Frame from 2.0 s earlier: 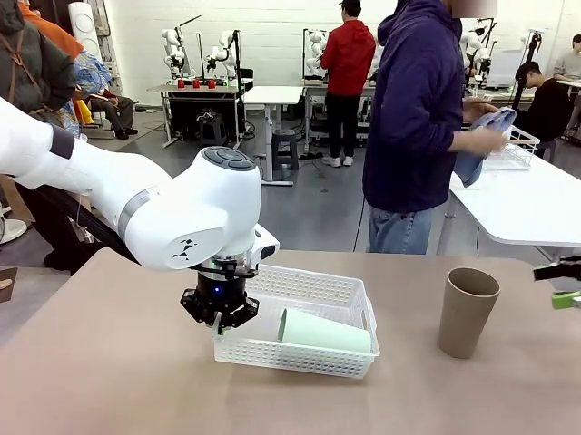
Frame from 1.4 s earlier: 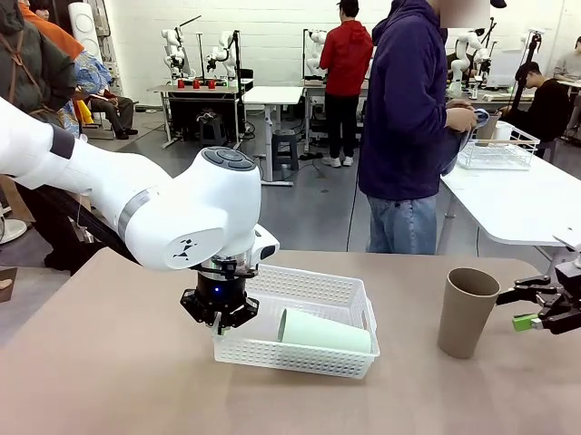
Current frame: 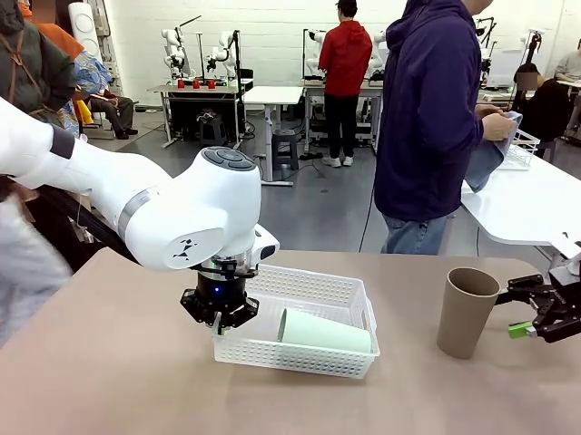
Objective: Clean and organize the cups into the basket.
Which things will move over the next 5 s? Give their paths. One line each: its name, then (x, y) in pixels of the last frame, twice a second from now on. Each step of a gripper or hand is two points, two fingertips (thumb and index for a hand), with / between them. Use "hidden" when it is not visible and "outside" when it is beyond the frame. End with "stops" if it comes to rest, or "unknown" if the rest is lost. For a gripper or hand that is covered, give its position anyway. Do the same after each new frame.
brown cup: (468, 313) (468, 313) (468, 313) (468, 313) (467, 313) (473, 299) (487, 264) (496, 230) (466, 228) (410, 248) (355, 268)
blue cloth: (489, 150) (492, 142) (488, 136) (488, 133) (495, 131) (501, 129) (502, 128) (496, 123) hidden hidden hidden
hand on the left: (508, 119)/(517, 125) (506, 99)/(514, 106) (507, 101)/(510, 109) (506, 101)/(507, 112) (503, 92)/(510, 102) (502, 90)/(515, 96) (504, 95)/(516, 100) (499, 103)/(513, 105) outside outside outside
hand on the right: (496, 109)/(505, 115) (489, 99)/(497, 103) outside (478, 102)/(486, 103) (480, 98)/(488, 97) (481, 93)/(489, 90) outside (472, 105)/(479, 101) outside outside outside
robot's right gripper: (491, 303)/(509, 332) (477, 305)/(493, 333) (464, 305)/(480, 333) (452, 307)/(469, 335) (447, 316)/(453, 327) (449, 306)/(463, 331) (474, 244)/(480, 265) (476, 213)/(480, 236) (476, 215)/(480, 238) (398, 215)/(405, 246) (354, 267)/(361, 296)

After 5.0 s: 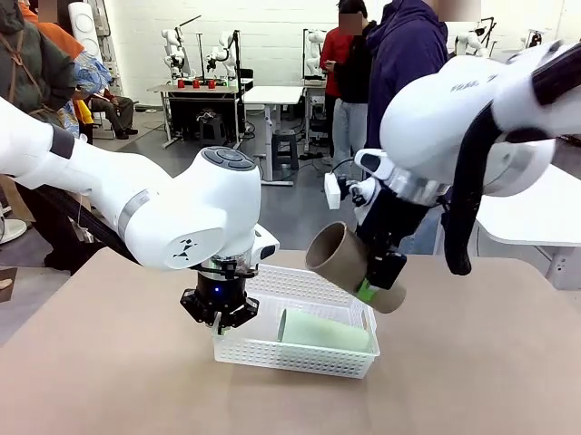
brown cup: (355, 268) (335, 270) (327, 272) (322, 284) (320, 294) (320, 299) (319, 306) stops
brown cup: hidden hidden hidden hidden hidden hidden hidden hidden hidden (480, 111) (490, 120)
blue cloth: hidden hidden (484, 140) (488, 131) (493, 130) hidden (486, 136) hidden hidden (492, 141) (487, 145)
hand on the right: outside outside outside outside outside outside outside outside outside (469, 106)/(477, 103) (479, 109)/(488, 110)
robot's right gripper: (354, 267)/(361, 296) (335, 273)/(340, 295) (325, 273)/(331, 295) (320, 286)/(328, 308) (317, 289)/(326, 314) (317, 285)/(326, 312) (317, 273)/(325, 300) (340, 263)/(350, 291) (453, 243)/(474, 276) (533, 244)/(554, 277) (551, 267)/(571, 301)

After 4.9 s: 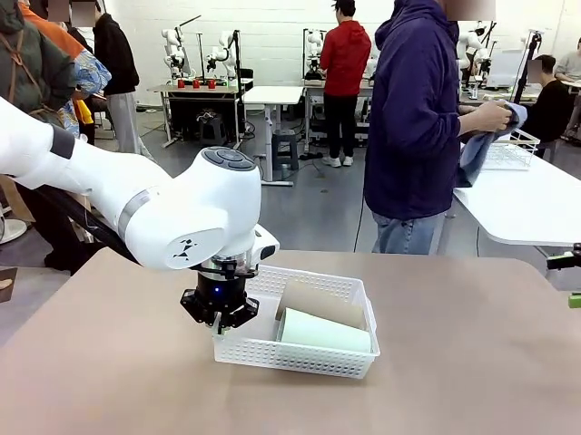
brown cup: (488, 118) (497, 130) (482, 248) (483, 312) (484, 322) (484, 322) (484, 322) (482, 321) (478, 319) (475, 316) (478, 309)
blue cloth: (487, 142) (491, 156) (492, 158) (494, 156) (493, 154) (483, 147) (466, 145) (467, 145) (480, 145) (491, 145) (489, 145)
hand on the left: (502, 102)/(512, 112) (512, 122)/(524, 131) (484, 227)/(498, 234) (486, 280)/(499, 295) (494, 253)/(505, 256) (492, 143)/(499, 150) (476, 115)/(481, 123) (479, 118)/(486, 128) (496, 127)/(507, 138) (512, 128)/(526, 140) (524, 100)/(535, 109)
hand on the right: (476, 108)/(485, 109) (490, 113)/(501, 116) (495, 123)/(506, 129) (496, 124)/(507, 129) (493, 122)/(505, 127) (487, 109)/(497, 112) (472, 106)/(481, 111) (473, 110)/(484, 112) (486, 116)/(500, 112) (495, 119)/(510, 112) (488, 110)/(499, 108)
robot's right gripper: (548, 266)/(569, 300) (548, 264)/(569, 298) (548, 264)/(569, 298) (548, 264)/(569, 298) (546, 265)/(568, 300) (500, 314)/(522, 347) (494, 320)/(515, 352) (479, 318)/(498, 349) (462, 318)/(481, 349) (454, 325)/(455, 327) (453, 316)/(463, 336)

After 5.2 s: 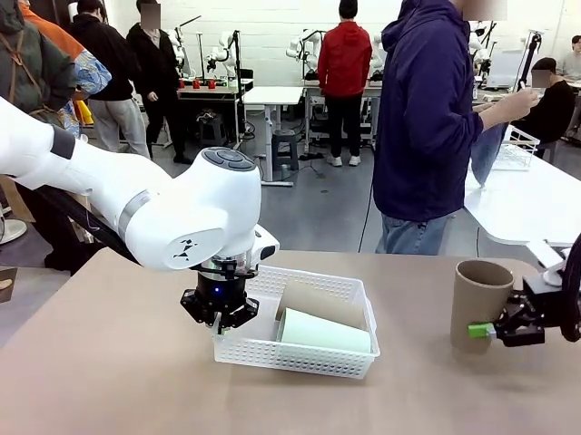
brown cup: (479, 306) (490, 242) (492, 208) (469, 208) (446, 208) (410, 227) (374, 247) (344, 265) (337, 277) (330, 289) (332, 294)
blue cloth: (488, 145) (505, 142) (540, 136) (538, 169) (536, 201) (532, 200) (528, 198) (525, 197) (526, 199) stops
hand on the left: (528, 89)/(538, 96) (545, 95)/(553, 103) (572, 103)/(579, 109) (561, 150)/(568, 158) (550, 196)/(556, 208) (532, 192)/(539, 201) (514, 188)/(521, 195) (505, 186)/(512, 191) (526, 189)/(538, 196) (548, 193)/(563, 201) (494, 210)/(499, 220)
hand on the right: (486, 106)/(495, 106) (493, 95)/(501, 92) (518, 92)/(526, 92) outside outside outside outside outside outside outside outside
robot's right gripper: (458, 304)/(468, 331) (467, 234)/(472, 257) (468, 213)/(472, 236) (467, 213)/(472, 237) (442, 219)/(449, 249) (383, 255)/(392, 280) (357, 263)/(362, 287) (343, 271)/(350, 294) (334, 284)/(342, 308) (330, 292)/(338, 316) (328, 295)/(337, 319)

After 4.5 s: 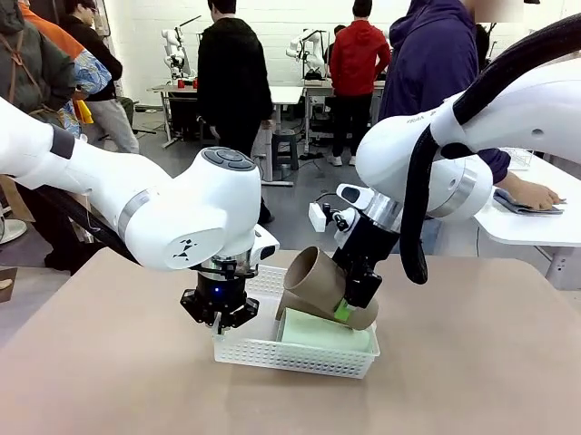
brown cup: (330, 289) (332, 294) (333, 300) (333, 301) (327, 299) stops
hand on the left: (548, 193)/(563, 201) (494, 210)/(499, 220) (439, 228)/(436, 238) (432, 222)/(428, 231) (439, 221)/(436, 232) (449, 225)/(444, 236) (461, 232)/(456, 243) (462, 238)/(455, 249) stops
robot's right gripper: (330, 292)/(338, 316) (328, 295)/(337, 319) (328, 293)/(339, 321) (325, 288)/(335, 316) (348, 236)/(357, 265) (451, 217)/(474, 251) (535, 248)/(557, 280) (528, 267)/(546, 296) stops

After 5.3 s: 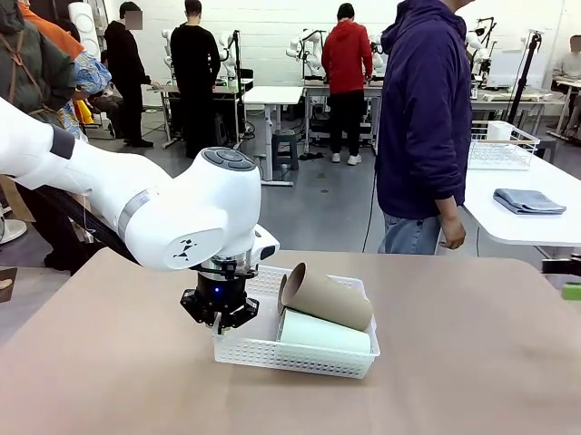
white plastic basket: (296, 322) (296, 322) (296, 322) (296, 322) (296, 322) (296, 322) (262, 317) (207, 309) (155, 299) (141, 295) (142, 295)
mint green cup: (324, 334) (324, 334) (324, 334) (324, 334) (324, 334) (324, 334) (289, 329) (232, 321) (178, 311) (163, 306) (163, 306)
brown cup: (320, 308) (320, 308) (320, 308) (320, 308) (320, 308) (320, 308) (288, 302) (265, 298) hidden hidden hidden
brown cup: (327, 298) (327, 298) (327, 298) (327, 298) (327, 298) (327, 298) (293, 292) (238, 284) (186, 274) (171, 269) (172, 269)
robot's left gripper: (219, 335)/(217, 335) (219, 335)/(217, 335) (219, 335)/(217, 335) (219, 335)/(217, 335) (219, 335)/(217, 335) (219, 335)/(217, 335) (214, 334)/(211, 334) (133, 330)/(130, 329) (79, 323)/(77, 323) (75, 320)/(72, 320) (74, 320)/(72, 320)
robot's right gripper: (542, 268)/(560, 291) outside outside outside outside outside stops

